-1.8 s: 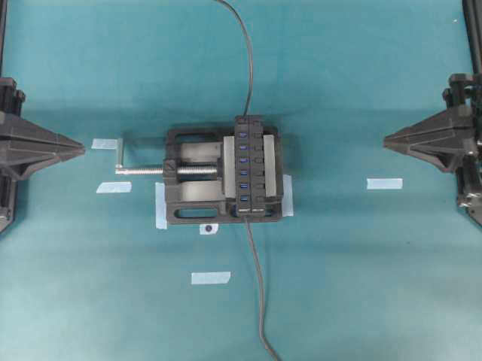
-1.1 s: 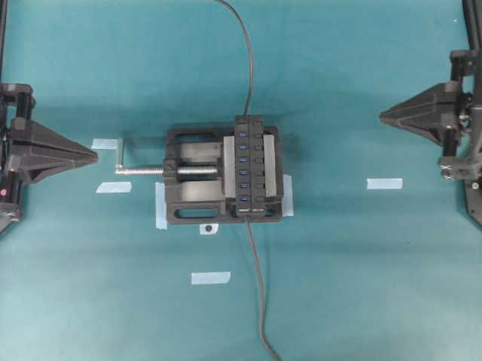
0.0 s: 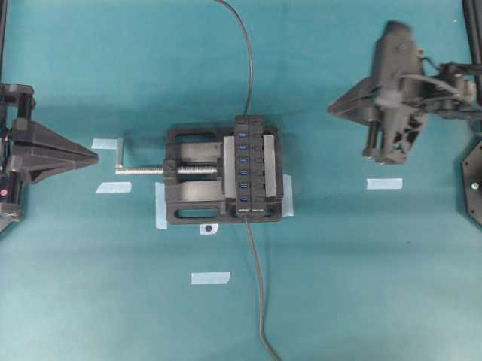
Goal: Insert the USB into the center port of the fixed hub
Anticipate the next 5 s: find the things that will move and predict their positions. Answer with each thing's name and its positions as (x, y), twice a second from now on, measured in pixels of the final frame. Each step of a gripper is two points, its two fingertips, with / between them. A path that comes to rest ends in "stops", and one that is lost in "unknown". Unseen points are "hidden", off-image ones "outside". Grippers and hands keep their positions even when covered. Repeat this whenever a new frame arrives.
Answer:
robot's left gripper: (79, 143)/(79, 145) (79, 143)/(78, 145) (77, 142)/(77, 145) (75, 142)/(75, 144) (71, 141)/(71, 143) (72, 142)/(71, 144) (73, 144)/(72, 146) (73, 143)/(73, 145) (66, 141)/(66, 143) stops
robot's right gripper: (330, 109)/(330, 109) (290, 103)/(290, 103) (268, 104)/(268, 104) (257, 108)/(257, 107) (249, 127)/(253, 90) (242, 131)/(246, 93) (238, 132)/(241, 94) (239, 122)/(241, 105) (239, 119)/(240, 114) (239, 119)/(239, 114) (239, 114)/(239, 109)

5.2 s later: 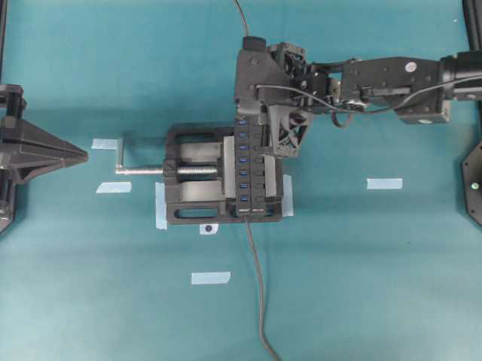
black USB plug with cable: (242, 114) (245, 113) (244, 126) (244, 133) (243, 146) (244, 153) (242, 156) stops
robot's right gripper: (239, 112)/(239, 107) (241, 112)/(242, 107) (239, 125)/(239, 120) (238, 132)/(238, 127) (241, 146)/(242, 141) (242, 152)/(242, 147) (241, 154)/(241, 150) stops

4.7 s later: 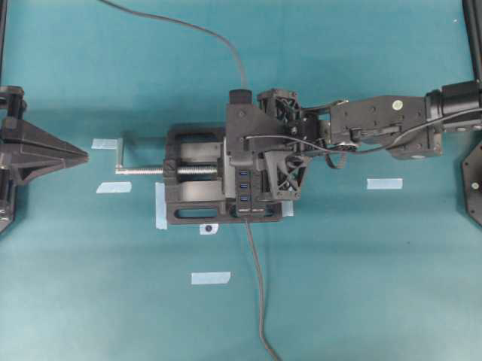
robot's right gripper: (239, 157)/(239, 153) (239, 157)/(239, 152) (243, 158)/(243, 153) (244, 157)/(244, 152) (245, 158)/(245, 153) (245, 158)/(245, 153) (243, 159)/(243, 149) (242, 166)/(243, 132) (244, 167)/(245, 132) (244, 168)/(244, 132) (249, 167)/(249, 130)

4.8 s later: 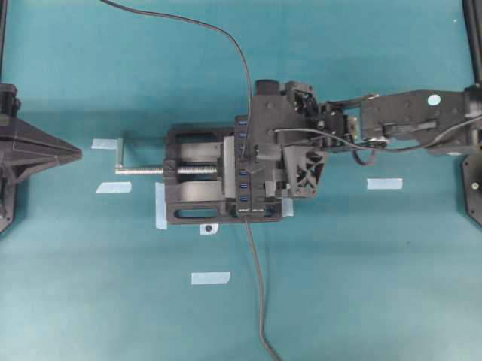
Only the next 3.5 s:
robot's right gripper: (248, 169)/(248, 132) (254, 167)/(255, 130) (256, 169)/(257, 131) (261, 169)/(262, 131) (263, 170)/(263, 132) (264, 171)/(264, 133) (266, 172)/(266, 134) (268, 170)/(268, 132)

